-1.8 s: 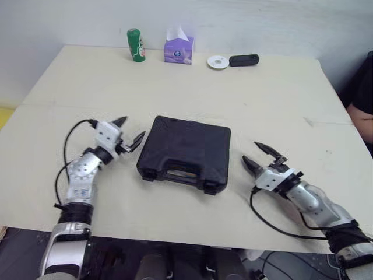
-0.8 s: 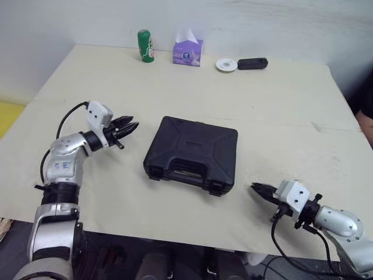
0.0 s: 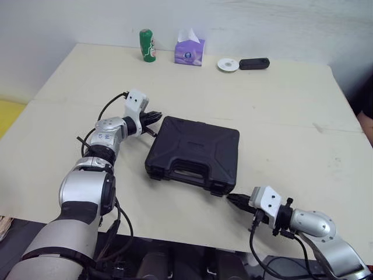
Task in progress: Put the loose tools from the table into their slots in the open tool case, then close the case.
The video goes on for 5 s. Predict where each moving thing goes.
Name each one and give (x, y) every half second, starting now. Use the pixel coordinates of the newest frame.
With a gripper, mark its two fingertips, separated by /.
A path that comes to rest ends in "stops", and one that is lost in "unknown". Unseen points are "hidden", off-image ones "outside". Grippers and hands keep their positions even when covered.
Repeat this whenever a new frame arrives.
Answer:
black plastic tool case: (193, 155) (197, 155) (204, 158) (213, 162) (209, 163) (213, 164) (215, 165) (213, 164) (213, 164) (210, 165) (207, 164)
left gripper: (161, 113)/(162, 115) (163, 125)/(164, 128) (165, 138)/(165, 141) (168, 152)/(168, 155) (165, 169)/(165, 172) (156, 176)/(156, 178) (152, 131)/(153, 133) (170, 137)/(170, 140) (167, 149)/(167, 152) (163, 158)/(163, 161) (160, 151)/(161, 154)
right gripper: (226, 197)/(228, 194) (230, 198)/(232, 195) (245, 206)/(247, 203) (254, 177)/(255, 173) (249, 162)/(251, 159) (256, 160)/(258, 157) (267, 184)/(268, 181) (250, 185)/(252, 183) (246, 177)/(248, 174) (238, 177)/(240, 174) (236, 178)/(238, 175)

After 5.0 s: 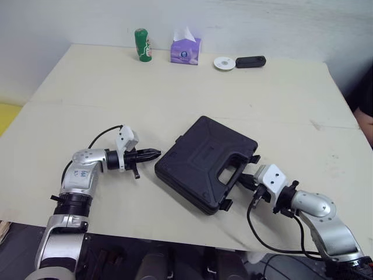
black plastic tool case: (207, 164) (210, 165) (210, 165) (210, 165) (209, 168) (206, 168) (202, 168) (198, 167) (195, 167) (202, 166) (207, 166)
left gripper: (160, 151)/(161, 154) (198, 130)/(199, 134) (248, 142)/(250, 145) (255, 145)/(256, 148) (254, 150)/(255, 153) (251, 150)/(252, 153) (245, 148)/(246, 151) (238, 147)/(239, 149) (235, 146)/(236, 149) (238, 143)/(239, 146) (223, 163)/(223, 167)
right gripper: (236, 178)/(238, 175) (266, 178)/(269, 176) (274, 173)/(277, 170) (262, 177)/(265, 174) (252, 166)/(255, 163) (251, 162)/(253, 160) (247, 159)/(249, 157) (243, 157)/(245, 154) (241, 155)/(243, 152) (257, 159)/(259, 156) (261, 176)/(263, 173)

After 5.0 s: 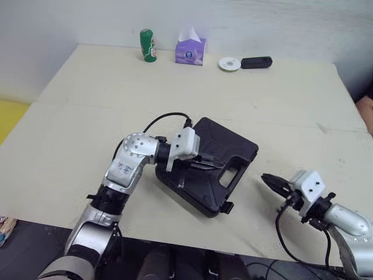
black plastic tool case: (207, 166) (207, 166) (207, 166) (205, 168) (205, 169) (202, 168) (199, 168) (197, 168) (200, 168) (204, 166) (206, 165)
left gripper: (223, 163)/(223, 167) (217, 185)/(216, 188) (218, 191)/(216, 194) (217, 193)/(215, 195) (215, 193)/(214, 195) (214, 192)/(213, 194) (213, 192)/(212, 194) (210, 191)/(209, 194) (211, 191)/(210, 193) (185, 162)/(187, 172) (119, 150)/(129, 170)
right gripper: (261, 176)/(263, 173) (250, 201)/(252, 199) (239, 209)/(241, 206) (232, 209)/(234, 205) (223, 208)/(225, 204) (219, 206)/(221, 203) (216, 208)/(218, 204) (214, 206)/(215, 203) (214, 204)/(216, 201) (254, 191)/(255, 187) (299, 175)/(311, 152)

